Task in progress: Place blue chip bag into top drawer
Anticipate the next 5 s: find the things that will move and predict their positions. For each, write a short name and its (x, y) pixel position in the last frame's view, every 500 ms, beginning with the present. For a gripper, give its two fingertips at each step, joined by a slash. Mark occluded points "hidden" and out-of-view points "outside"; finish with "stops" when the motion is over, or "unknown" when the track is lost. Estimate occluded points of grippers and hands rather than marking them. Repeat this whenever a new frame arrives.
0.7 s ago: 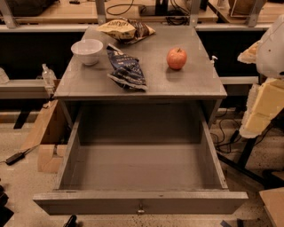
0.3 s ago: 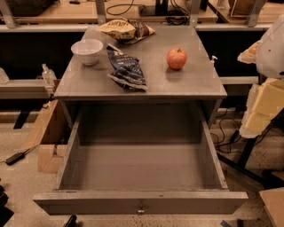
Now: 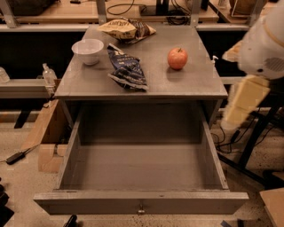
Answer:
gripper with yellow fingers: (227, 127)/(224, 57) (200, 112)/(204, 50) (172, 97)/(185, 43) (154, 86)/(172, 37) (147, 80)/(165, 35) (140, 70)/(157, 31) (127, 67)/(144, 30) (119, 73)/(135, 37) (114, 77)/(128, 45) (113, 77)/(122, 55) (116, 72)/(121, 58)

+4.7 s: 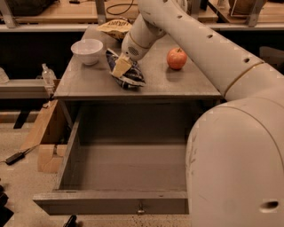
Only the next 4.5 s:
blue chip bag: (126, 70) (128, 68) (131, 66) (137, 62) (151, 64) (160, 88) (157, 110) (150, 124) (148, 127) (147, 130)
gripper with yellow fingers: (113, 75)/(119, 60) (117, 71)/(122, 57) (120, 67)/(126, 54) (127, 61)/(131, 48) (139, 61)/(145, 46) (148, 83)/(154, 68) (146, 106)/(152, 90) (141, 121)/(146, 106) (137, 125)/(142, 109) (135, 129)/(140, 112)

